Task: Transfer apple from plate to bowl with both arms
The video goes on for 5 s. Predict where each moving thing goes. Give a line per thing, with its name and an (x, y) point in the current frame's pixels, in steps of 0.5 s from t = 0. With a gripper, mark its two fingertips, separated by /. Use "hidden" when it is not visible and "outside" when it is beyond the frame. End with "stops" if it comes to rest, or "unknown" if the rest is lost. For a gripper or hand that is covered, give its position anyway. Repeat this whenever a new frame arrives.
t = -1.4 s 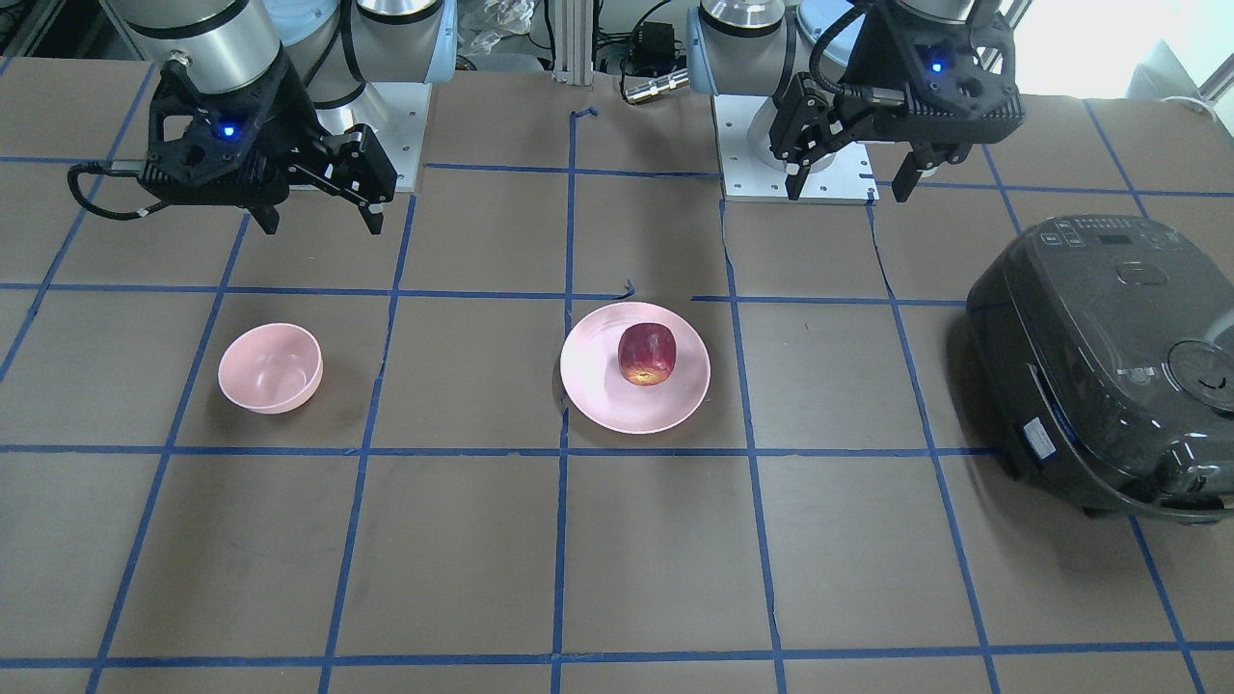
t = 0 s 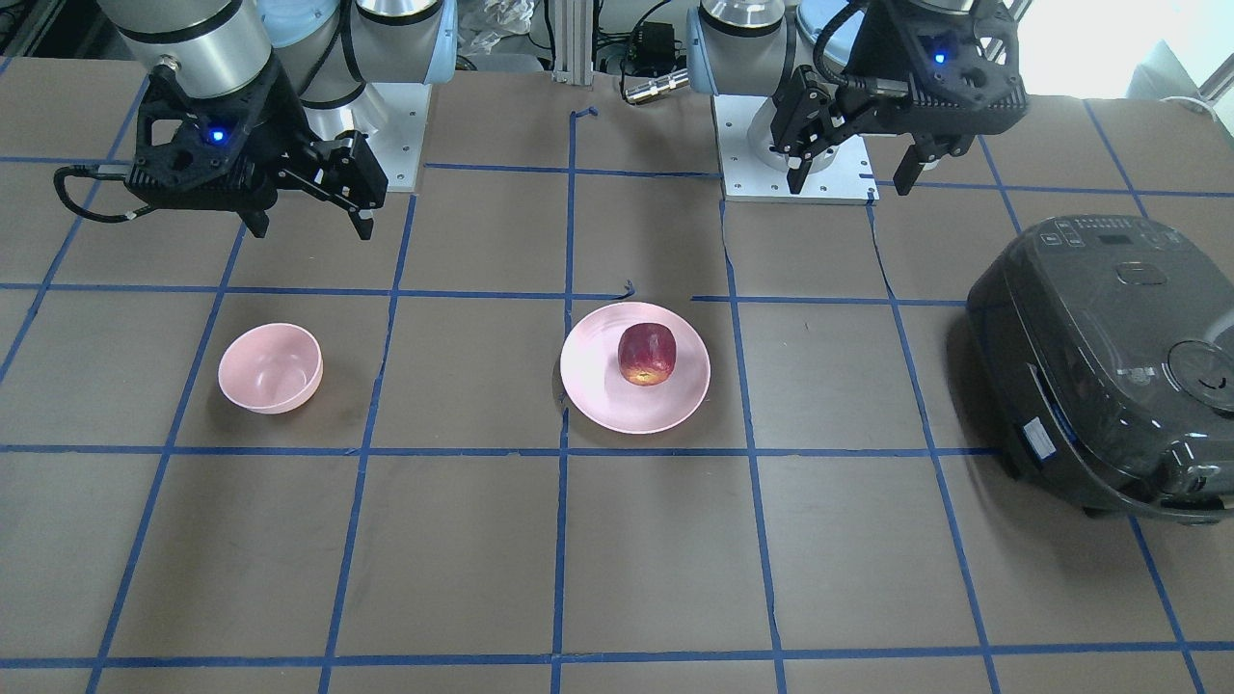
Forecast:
small pink bowl: (270, 368) (270, 368) (270, 368) (270, 368) (270, 368) (270, 368) (270, 368) (270, 368) (274, 368) (279, 368) (295, 366)
robot's left gripper: (894, 189)/(797, 189) (892, 187)/(796, 188) (888, 192)/(792, 194) (887, 192)/(791, 193) (869, 207)/(776, 210) (768, 290)/(687, 295) (695, 338)/(626, 341) (678, 352)/(613, 353) (671, 364)/(615, 365) (671, 369)/(612, 369) (686, 332)/(620, 335)
robot's right gripper: (365, 233)/(269, 231) (358, 235)/(262, 232) (355, 236)/(260, 233) (332, 241)/(236, 236) (265, 262)/(173, 251) (198, 343)/(113, 334) (258, 391)/(187, 385) (280, 375)/(211, 375) (282, 364)/(216, 364) (255, 364)/(241, 365) (256, 371)/(252, 371)

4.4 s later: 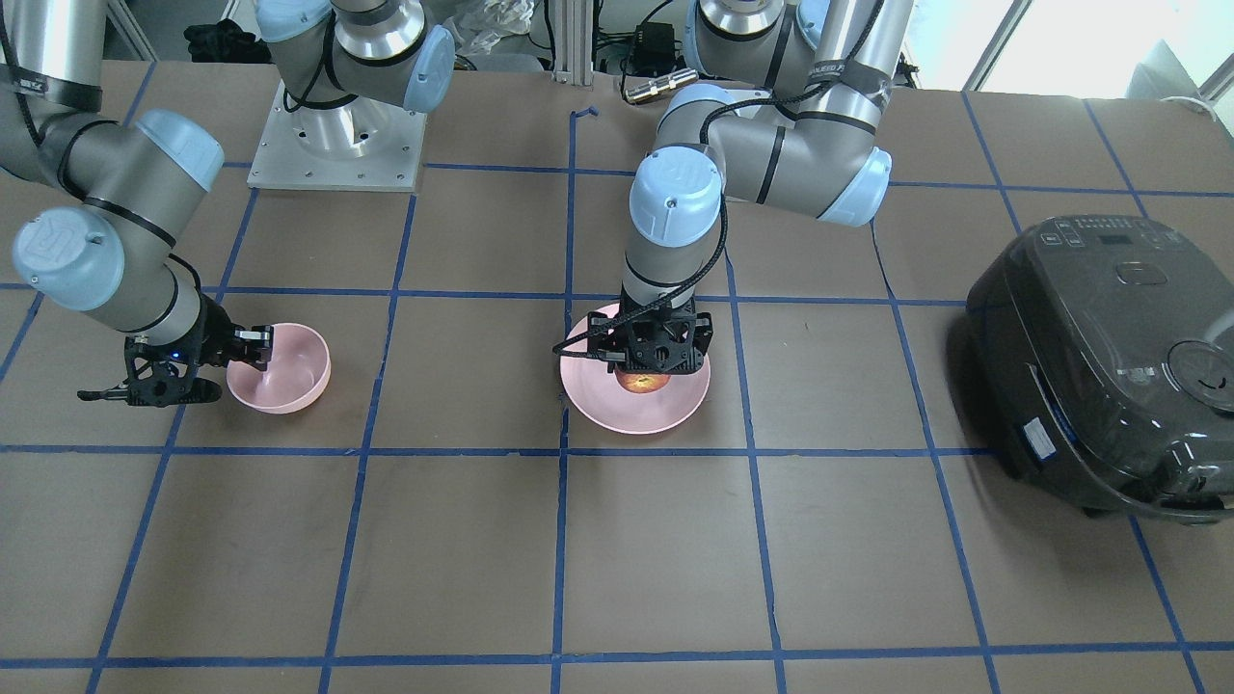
red apple: (642, 362) (653, 336) (644, 332) (635, 332) (613, 333) (579, 339) (534, 355) (490, 371) (470, 378) stops
small pink bowl: (278, 368) (285, 366) (375, 368) (454, 360) (473, 365) stops
robot's left gripper: (670, 369)/(613, 370) (685, 339)/(619, 341) (676, 326)/(610, 335) (665, 324)/(602, 340) (655, 319)/(595, 340) (592, 327)/(536, 352) (519, 348)/(466, 373) (503, 362)/(450, 387) (504, 367)/(437, 390) (550, 329)/(469, 341) (661, 227)/(569, 222)
robot's right gripper: (266, 363)/(239, 365) (244, 369)/(240, 369) (338, 371)/(334, 371) (431, 356)/(428, 355) (437, 371)/(418, 369) (360, 383)/(295, 374) (251, 359)/(175, 349) (229, 358)/(152, 346) (218, 357)/(140, 345) (183, 322)/(90, 309) (265, 279)/(159, 274)

